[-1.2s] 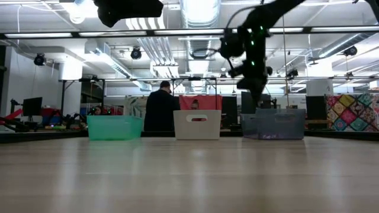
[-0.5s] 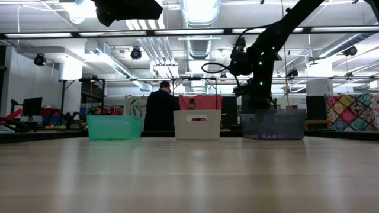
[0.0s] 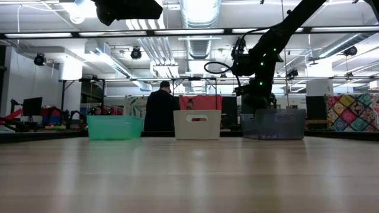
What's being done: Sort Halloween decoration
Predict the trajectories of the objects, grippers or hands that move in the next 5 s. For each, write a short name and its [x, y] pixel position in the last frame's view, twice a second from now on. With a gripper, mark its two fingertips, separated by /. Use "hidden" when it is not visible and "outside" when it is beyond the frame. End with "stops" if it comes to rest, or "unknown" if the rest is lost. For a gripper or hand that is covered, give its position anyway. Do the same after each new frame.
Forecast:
robot's left gripper: [159, 15]/[161, 11] [145, 16]/[146, 14] [118, 15]/[116, 12] [99, 17]/[97, 14] [92, 26]/[89, 22] [88, 28]/[85, 24] [89, 27]/[87, 23] [91, 32]/[89, 29] [93, 38]/[91, 35] [95, 44]/[93, 42] [96, 51]/[94, 50]
robot's right gripper: [255, 123]/[256, 122] [243, 98]/[243, 98] [254, 72]/[253, 73] [266, 67]/[265, 68] [271, 64]/[270, 65] [280, 68]/[278, 69] [285, 68]/[284, 68] [285, 72]/[284, 72] [285, 73]/[284, 74] [288, 80]/[288, 81] [301, 51]/[299, 53]

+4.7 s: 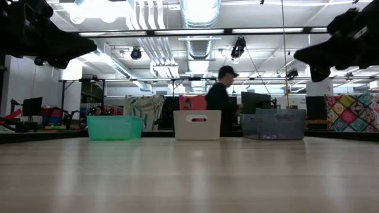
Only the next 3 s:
robot's left gripper: [96, 47]/[94, 44] [96, 57]/[94, 56] stops
robot's right gripper: [293, 67]/[292, 68] [301, 53]/[300, 55] stops

